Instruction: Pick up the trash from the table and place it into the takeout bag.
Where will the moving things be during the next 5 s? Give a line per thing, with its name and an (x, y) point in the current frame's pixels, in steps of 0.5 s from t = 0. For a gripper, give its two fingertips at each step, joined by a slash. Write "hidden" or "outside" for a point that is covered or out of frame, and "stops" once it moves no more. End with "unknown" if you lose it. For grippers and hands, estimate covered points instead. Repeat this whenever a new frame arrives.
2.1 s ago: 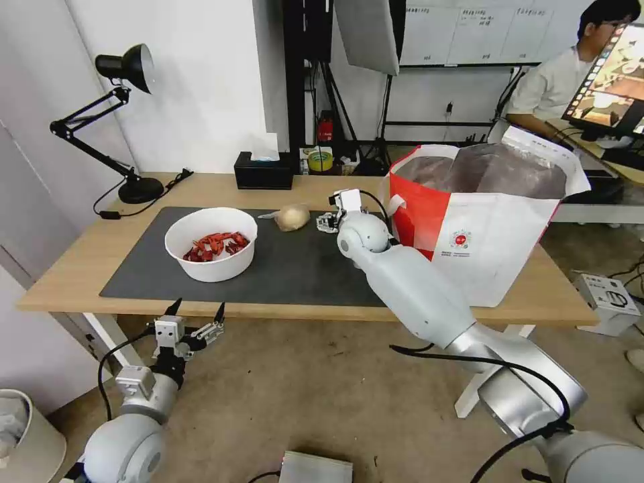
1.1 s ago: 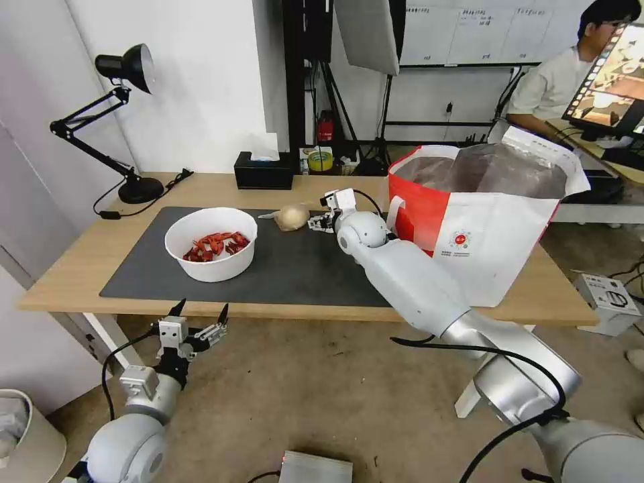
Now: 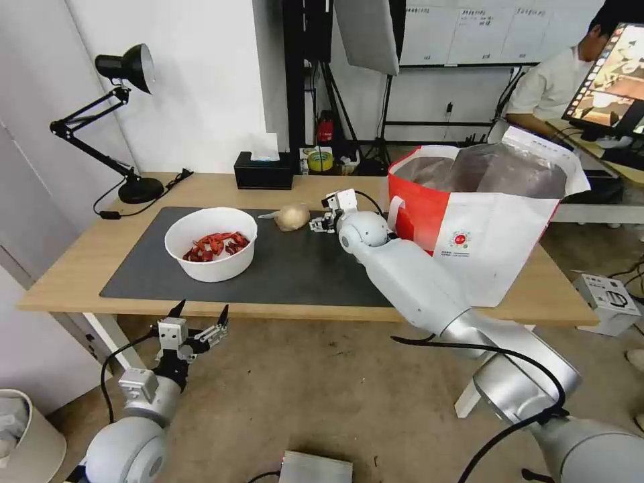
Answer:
crumpled white tissue: hidden hidden hidden hidden hidden hidden hidden (336, 196) (342, 187) (368, 157) (419, 132)
robot's right gripper: (346, 211)/(314, 220) (347, 211)/(315, 220) (348, 213)/(317, 222) (348, 213)/(317, 223) (343, 218)/(318, 226) (335, 223)/(327, 226) (331, 221)/(331, 221) (336, 198)/(336, 198) (342, 190)/(342, 190) (360, 162)/(360, 162) (425, 128)/(425, 128)

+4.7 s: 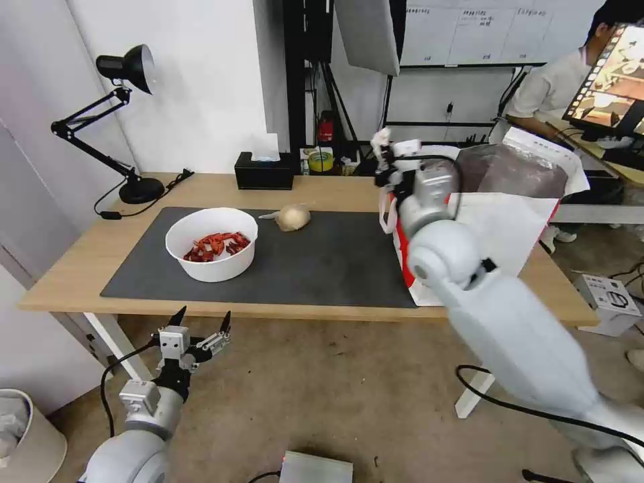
crumpled white tissue: (381, 142) (444, 125) (466, 141) hidden hidden hidden hidden hidden hidden hidden hidden
robot's right gripper: (380, 146)/(380, 146) (437, 126)/(437, 126) (468, 144)/(465, 144) (483, 143)/(449, 147) (475, 146)/(422, 153) (419, 163)/(372, 174) (417, 216)/(370, 229) (419, 263)/(373, 276) (424, 289)/(378, 299) (427, 305)/(381, 314) (418, 303)/(374, 313)

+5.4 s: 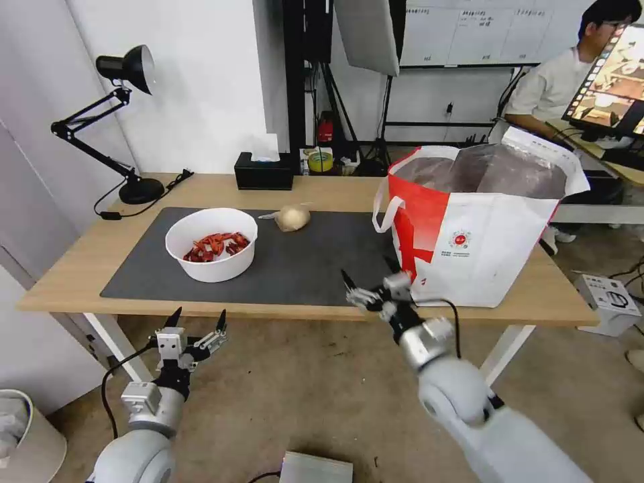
robot's left gripper: (180, 311)/(226, 312) (179, 311)/(225, 312) (176, 310)/(222, 312) (175, 312)/(221, 313) (174, 311)/(220, 312) (173, 311)/(219, 311) (172, 312)/(218, 312) (170, 313)/(216, 313) stops
robot's right gripper: (388, 265)/(347, 278) (354, 234)/(317, 246) (338, 217)/(303, 227) (319, 207)/(286, 215) (309, 195)/(277, 204) (302, 195)/(272, 206) (300, 198)/(270, 211) (302, 203)/(273, 216) (307, 208)/(278, 220) (310, 210)/(282, 223) (311, 211)/(283, 224)

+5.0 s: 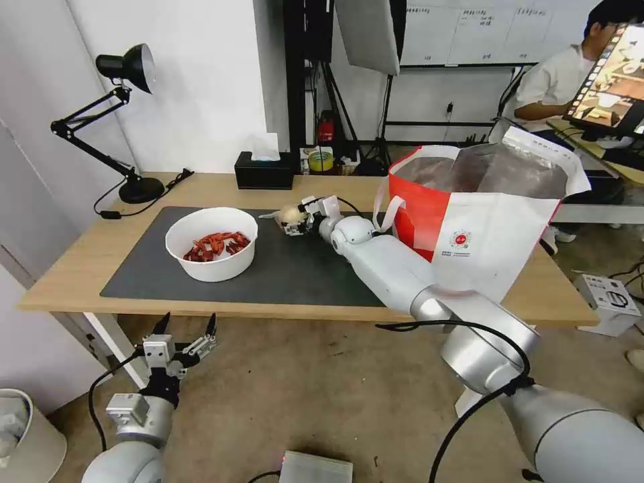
small plastic bag with beige food: (291, 217) (290, 216) (287, 214) (284, 214) (285, 214) (291, 210) (302, 199) (313, 184) (327, 167) (365, 144) (414, 148)
robot's right gripper: (311, 211)/(283, 224) (312, 212)/(288, 222) (302, 214)/(294, 218) (293, 218)/(293, 218) (292, 210)/(292, 210) (302, 199)/(302, 199) (312, 188)/(312, 188) (326, 172)/(326, 172) (335, 153)/(334, 153) (378, 125)/(378, 126) (449, 122)/(449, 122)

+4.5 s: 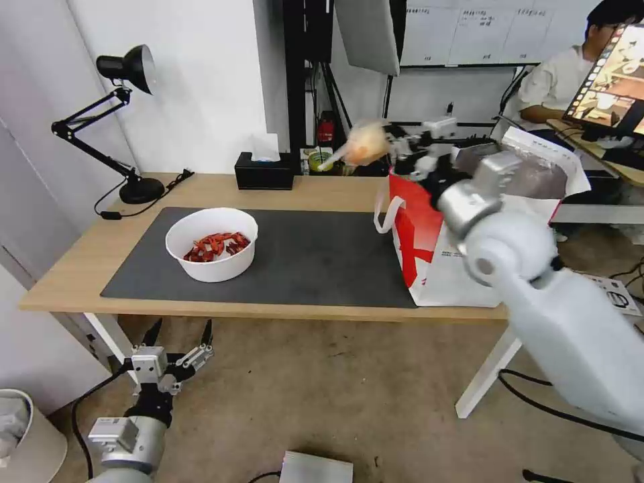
small plastic bag with beige food: (365, 144) (414, 148) (462, 152) (491, 155) hidden hidden hidden hidden hidden hidden hidden
robot's left gripper: (159, 323)/(210, 322) (166, 321)/(217, 321) (175, 320)/(226, 321) (175, 316)/(225, 318) (177, 316)/(227, 318) (174, 317)/(224, 319) (168, 316)/(219, 316) (167, 314)/(217, 315) (164, 315)/(215, 316) stops
robot's right gripper: (378, 125)/(378, 126) (449, 122)/(449, 122) (509, 119)/(508, 119) (510, 140)/(510, 140) (520, 144)/(494, 147) (522, 140)/(471, 147) (451, 187)/(408, 201) (441, 253)/(396, 268) (441, 302)/(397, 314) (452, 307)/(406, 316) (452, 310)/(406, 318)

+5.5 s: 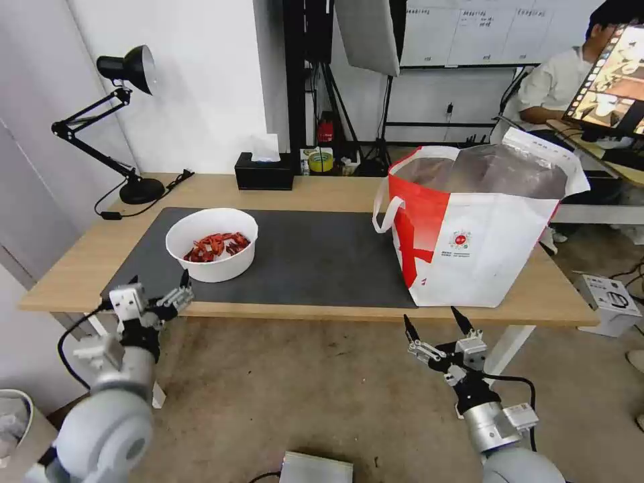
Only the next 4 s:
white bowl of crayfish shells: (211, 244) (211, 244) (211, 244) (211, 244) (211, 243) (211, 243) (211, 245) (220, 246) (247, 211)
robot's left gripper: (135, 280)/(188, 272) (148, 263)/(197, 252) (149, 256)/(193, 242) (153, 253)/(194, 239) (152, 260)/(193, 245) (154, 264)/(190, 252) (168, 260)/(182, 256) (181, 255)/(181, 255) (199, 222)/(199, 222)

